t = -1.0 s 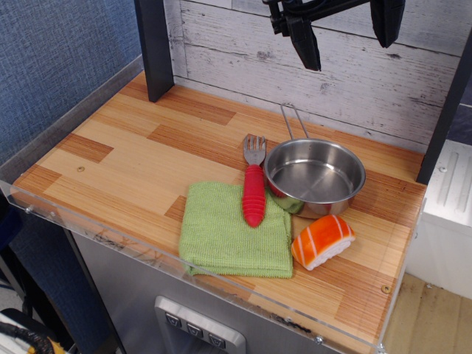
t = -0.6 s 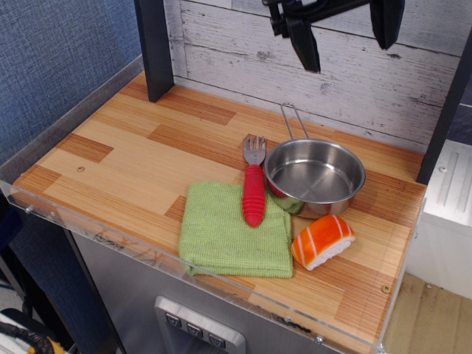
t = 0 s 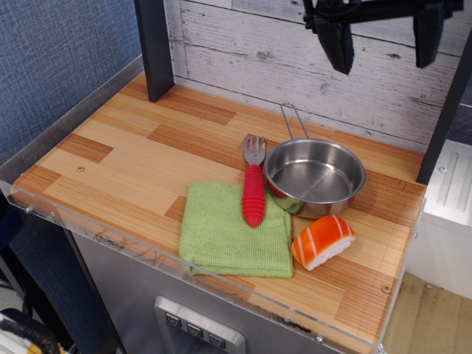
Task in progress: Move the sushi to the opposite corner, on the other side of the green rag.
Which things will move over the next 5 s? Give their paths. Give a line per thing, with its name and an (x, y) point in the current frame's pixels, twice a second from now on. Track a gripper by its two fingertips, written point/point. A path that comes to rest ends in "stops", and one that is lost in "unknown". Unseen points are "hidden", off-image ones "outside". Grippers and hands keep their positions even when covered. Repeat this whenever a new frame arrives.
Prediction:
orange and white salmon sushi: (323, 242) (323, 242) (323, 242) (323, 242) (323, 242) (322, 243) (322, 243) (322, 243) (334, 214) (324, 135) (250, 69)
black robot gripper: (344, 73)/(423, 67) (321, 114)/(382, 126) (305, 147)/(351, 171) (316, 189)/(362, 230) (302, 221)/(349, 261) (299, 231)/(341, 268) (295, 242)/(333, 275) (297, 246)/(330, 274) (310, 217)/(348, 244) (301, 142)/(342, 164) (228, 85)/(272, 96)

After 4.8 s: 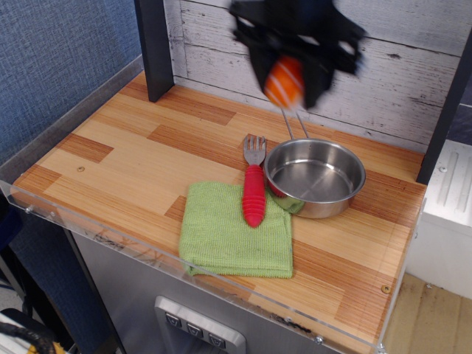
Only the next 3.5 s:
orange and white salmon sushi: (288, 80) (192, 54) (139, 71) (144, 104) (151, 128) (158, 131) stops
black robot gripper: (265, 93)/(309, 108) (172, 72)/(217, 76) (122, 85)/(160, 86) (130, 120)/(164, 120) (138, 144)/(169, 144) (142, 151)/(184, 149) (144, 136)/(191, 133) (148, 87)/(199, 84)

